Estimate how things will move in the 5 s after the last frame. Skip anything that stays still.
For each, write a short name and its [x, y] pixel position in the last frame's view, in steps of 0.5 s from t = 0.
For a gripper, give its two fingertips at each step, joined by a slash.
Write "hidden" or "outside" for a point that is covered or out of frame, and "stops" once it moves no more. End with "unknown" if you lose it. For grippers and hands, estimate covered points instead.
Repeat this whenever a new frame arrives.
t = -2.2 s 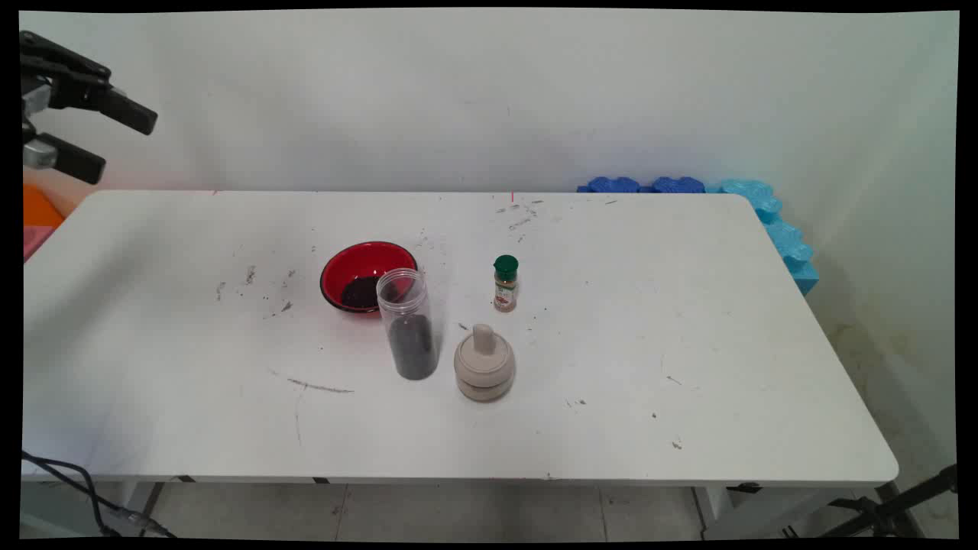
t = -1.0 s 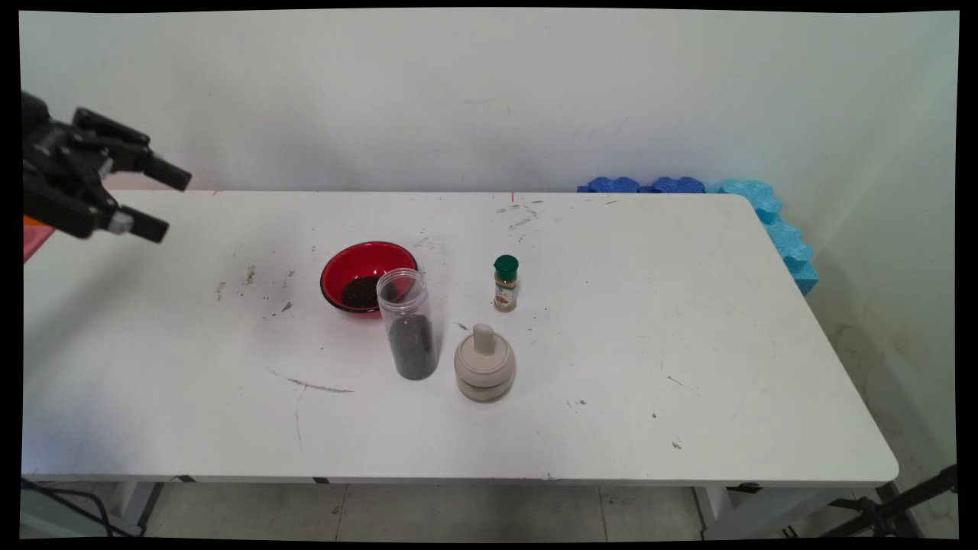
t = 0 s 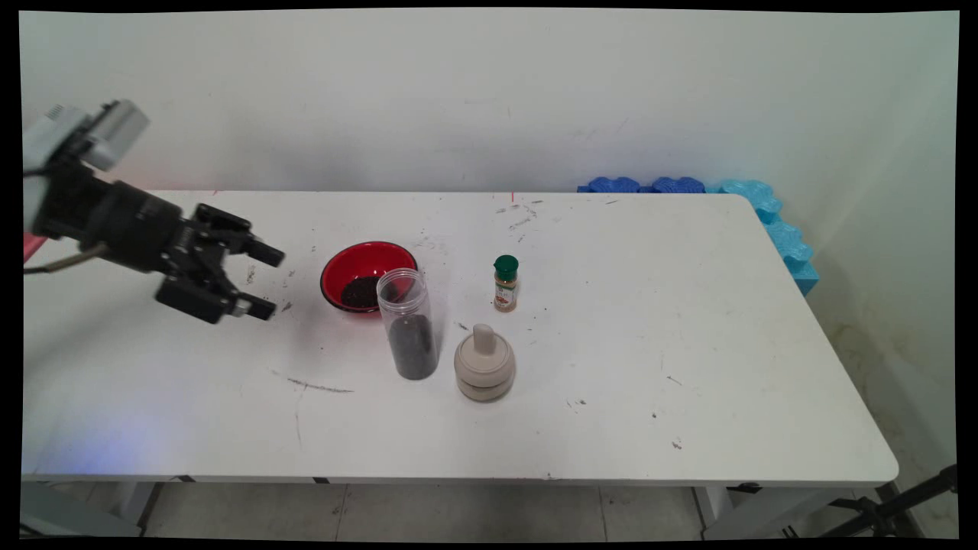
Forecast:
clear jar of dark seeds: [408, 324] [408, 324] [408, 324] [408, 324] [408, 324] [407, 323] [405, 320] [389, 297] [365, 269] [338, 243] [320, 243]
black two-finger gripper: [274, 312]/[283, 258] [329, 319]/[332, 267] [367, 324]/[366, 272] [387, 329]/[385, 277] [396, 330]/[394, 279] [403, 330]/[400, 282] [407, 324]/[400, 285] [390, 300]/[384, 261] [362, 267]/[361, 229] [332, 235]/[335, 199] [313, 230]/[319, 200]

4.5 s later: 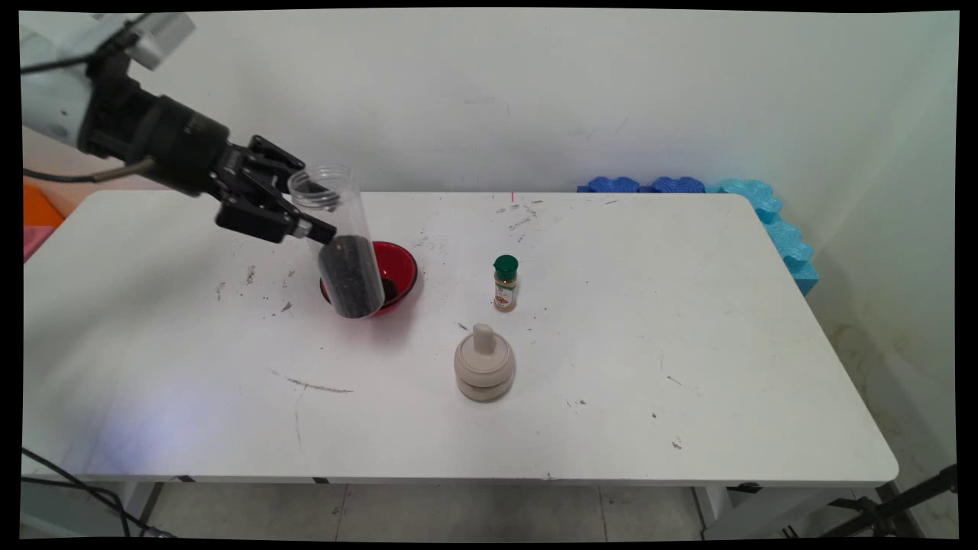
clear jar of dark seeds: [339, 243] [321, 243] [311, 246] [315, 255] [316, 266] [327, 272] [342, 274] [358, 269] [361, 262] [365, 249] [373, 233]
black two-finger gripper: [333, 235]/[336, 199] [314, 231]/[320, 200] [305, 227]/[312, 204] [313, 225]/[316, 215] [317, 231]/[312, 236] [327, 232]/[310, 251] [340, 229]/[310, 263] [354, 221]/[321, 265] [355, 218]/[328, 265] [355, 212]/[332, 259] [360, 200]/[340, 249]

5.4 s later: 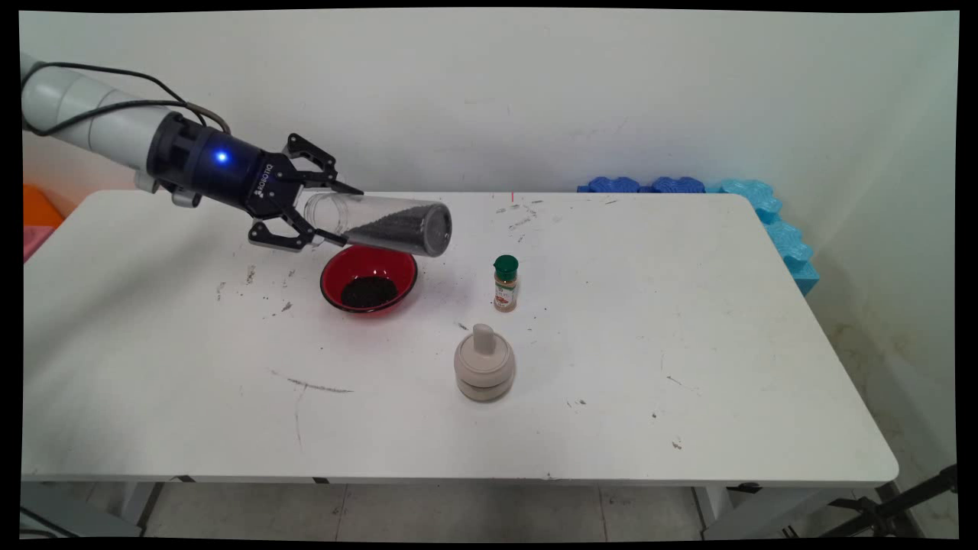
clear jar of dark seeds: [377, 223] [384, 210] [385, 200] [385, 195] [389, 193] [398, 187] [396, 183] [393, 178] stops
black two-finger gripper: [364, 192]/[345, 241] [367, 184]/[352, 232] [364, 177]/[354, 224] [364, 174]/[355, 223] [366, 173]/[358, 222] [374, 170]/[368, 218] [371, 167]/[366, 214] [369, 163]/[364, 210] stops

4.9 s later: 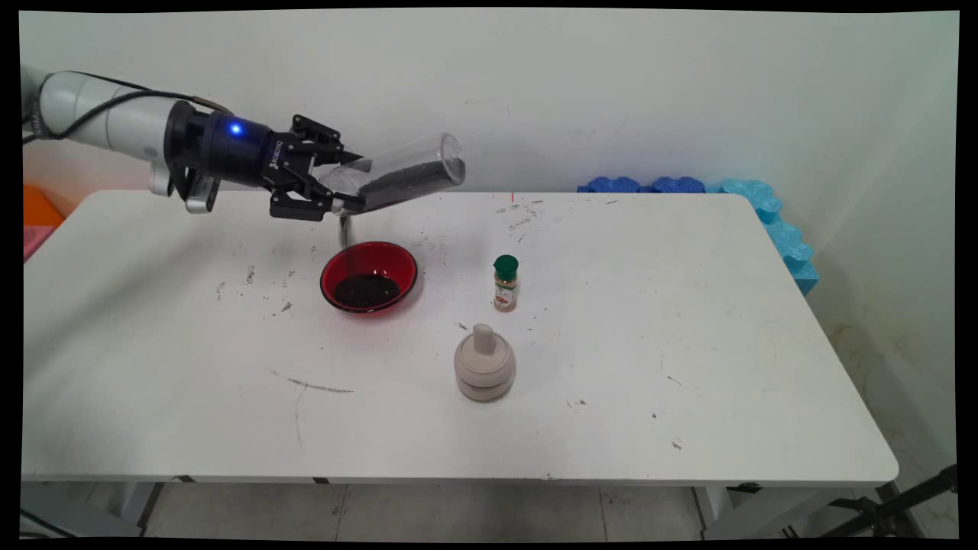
clear jar of dark seeds: [391, 174] [390, 174] [391, 165] [390, 160] [385, 162] [378, 168] [371, 173] [364, 178] [357, 179] [351, 176] [345, 173]
black two-finger gripper: [368, 159]/[364, 203] [367, 158]/[362, 204] [370, 147]/[365, 196] [371, 135]/[361, 188] [367, 129]/[356, 183] [363, 126]/[348, 181] [358, 129]/[339, 176] [352, 133]/[330, 170] [347, 136]/[326, 162] [341, 139]/[328, 151] [335, 142]/[330, 140]

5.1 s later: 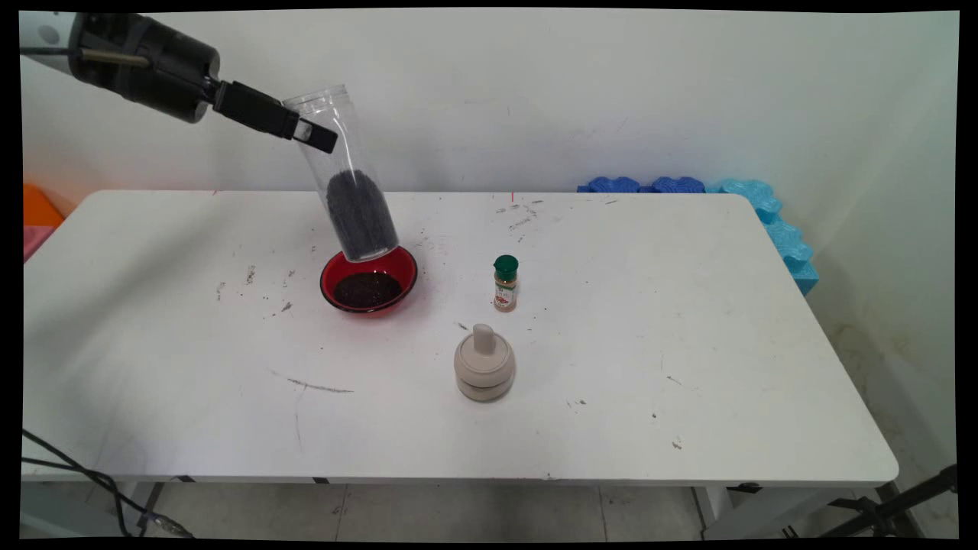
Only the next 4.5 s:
clear jar of dark seeds: [344, 173] [343, 165] [342, 157] [345, 159] [345, 186] [354, 227] [366, 268] [379, 298] [393, 322] [400, 333]
black two-finger gripper: [335, 142]/[330, 139] [334, 142]/[334, 128] [333, 142]/[339, 118] [336, 149]/[344, 119] [336, 179]/[342, 145] [349, 224]/[351, 188] [363, 267]/[362, 230] [379, 300]/[374, 261] [394, 325]/[388, 286] [402, 336]/[396, 298]

